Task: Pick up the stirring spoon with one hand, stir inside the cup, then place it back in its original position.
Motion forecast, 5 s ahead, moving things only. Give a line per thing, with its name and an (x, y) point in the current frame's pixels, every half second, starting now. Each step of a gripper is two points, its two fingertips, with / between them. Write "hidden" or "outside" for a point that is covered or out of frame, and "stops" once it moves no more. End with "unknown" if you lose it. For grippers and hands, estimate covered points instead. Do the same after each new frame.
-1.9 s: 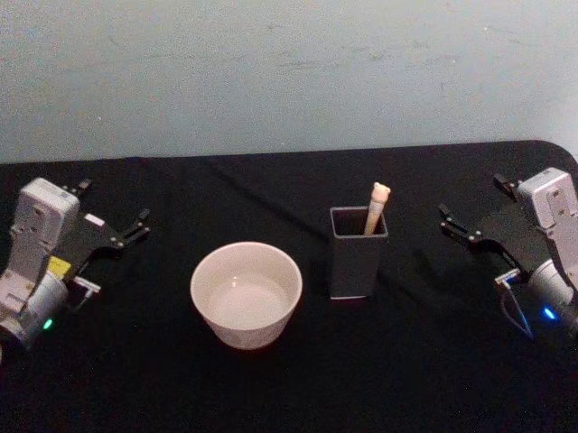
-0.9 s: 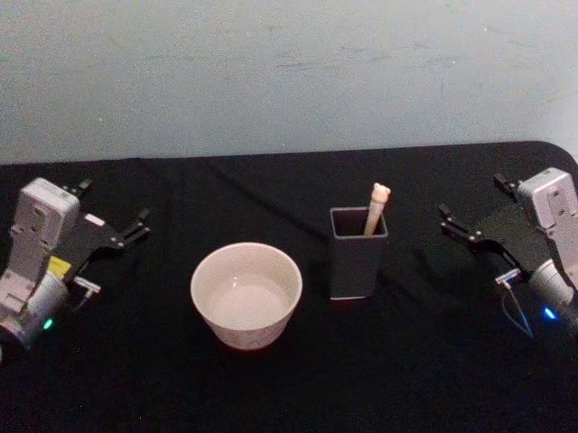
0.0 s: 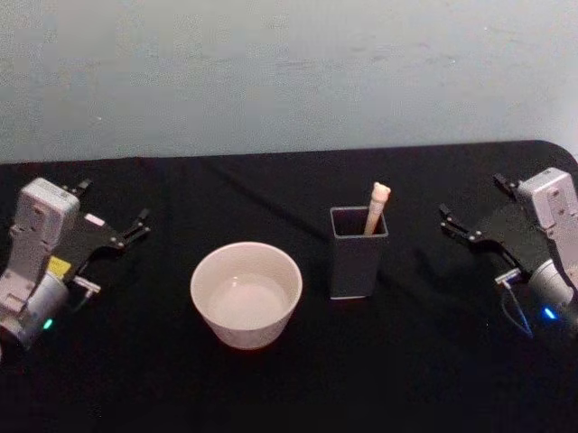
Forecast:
metal spoon with beige handle: (367, 236) (367, 236) (367, 236) (367, 236) (367, 236) (367, 236) (366, 236) (365, 237) (365, 224) (370, 170) (337, 151)
robot's right gripper: (447, 209)/(498, 180) (444, 209)/(496, 180) (415, 215)/(459, 189) (377, 218)/(416, 192) (357, 208)/(396, 182) (357, 207)/(395, 182) (364, 201)/(386, 186) (373, 197)/(381, 191) (368, 187)/(377, 180) (384, 126)/(394, 118) (356, 99)/(366, 89)

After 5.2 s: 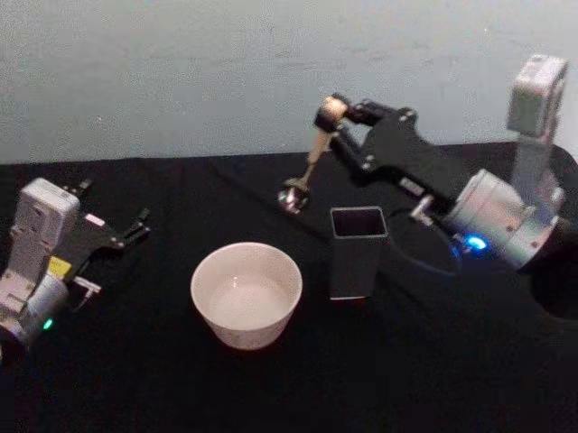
metal spoon with beige handle: (312, 156) (265, 219) (258, 241) (252, 253) (253, 259) (256, 271) (255, 278) (243, 263) (257, 259) (271, 272) (251, 280)
robot's right gripper: (318, 118)/(328, 108) (266, 182)/(274, 171) (256, 205)/(264, 195) (249, 221)/(257, 211) (255, 224)/(263, 213) (276, 223)/(284, 213) (248, 252)/(256, 240) (241, 227)/(250, 216) (256, 221)/(265, 211) (273, 239)/(282, 228) (244, 256)/(252, 244)

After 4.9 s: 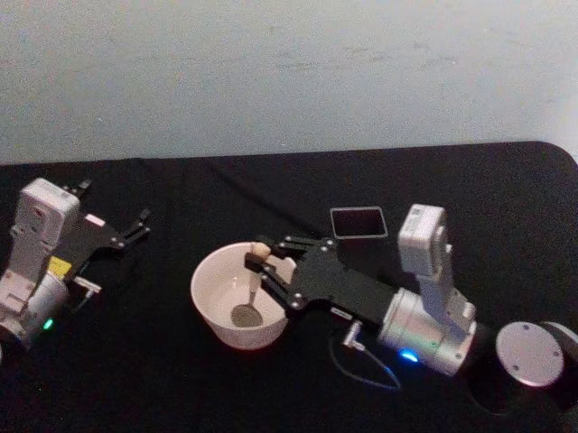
metal spoon with beige handle: (253, 285) (243, 261) (257, 252) (252, 267) (246, 283) (247, 251) (257, 250) (260, 261) (242, 276) (240, 253) (250, 248)
robot's right gripper: (250, 256)/(258, 244) (239, 231)/(248, 220) (254, 220)/(263, 210) (274, 231)/(283, 220) (242, 253)/(250, 241) (244, 220)/(253, 209) (254, 218)/(263, 208) (275, 233)/(284, 222) (242, 251)/(251, 239) (236, 222)/(245, 211) (247, 216)/(256, 206)

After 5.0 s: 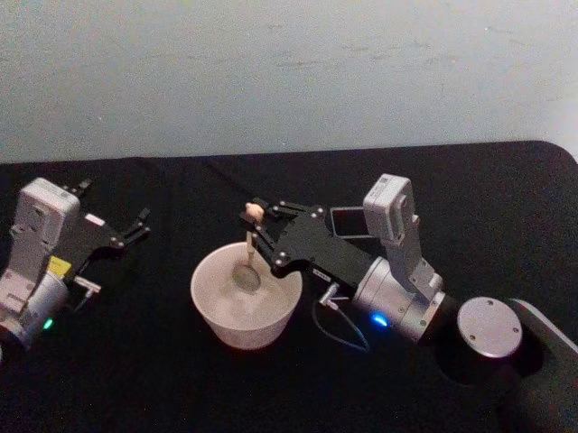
metal spoon with beige handle: (250, 248) (249, 248) (262, 211) (298, 168) (351, 161) (371, 173) (371, 195) (371, 215) (365, 233) stops
robot's right gripper: (247, 216)/(256, 206) (246, 216)/(255, 206) (258, 183)/(268, 172) (315, 109)/(327, 98) (376, 107)/(388, 97) (381, 135)/(392, 125) (377, 154)/(388, 146) (379, 175)/(390, 170) (371, 192)/(382, 187) (370, 198)/(380, 193) (370, 199)/(381, 194)

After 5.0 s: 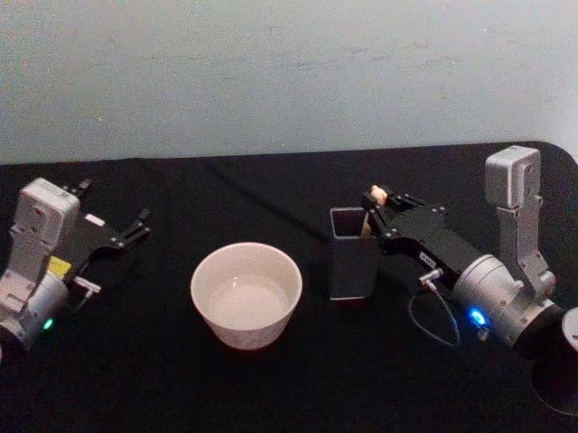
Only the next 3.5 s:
robot's right gripper: (370, 199)/(381, 194) (365, 199)/(384, 191) (353, 204)/(394, 185) (362, 166)/(413, 144) (416, 159)/(471, 142) (400, 211)/(451, 192) stops

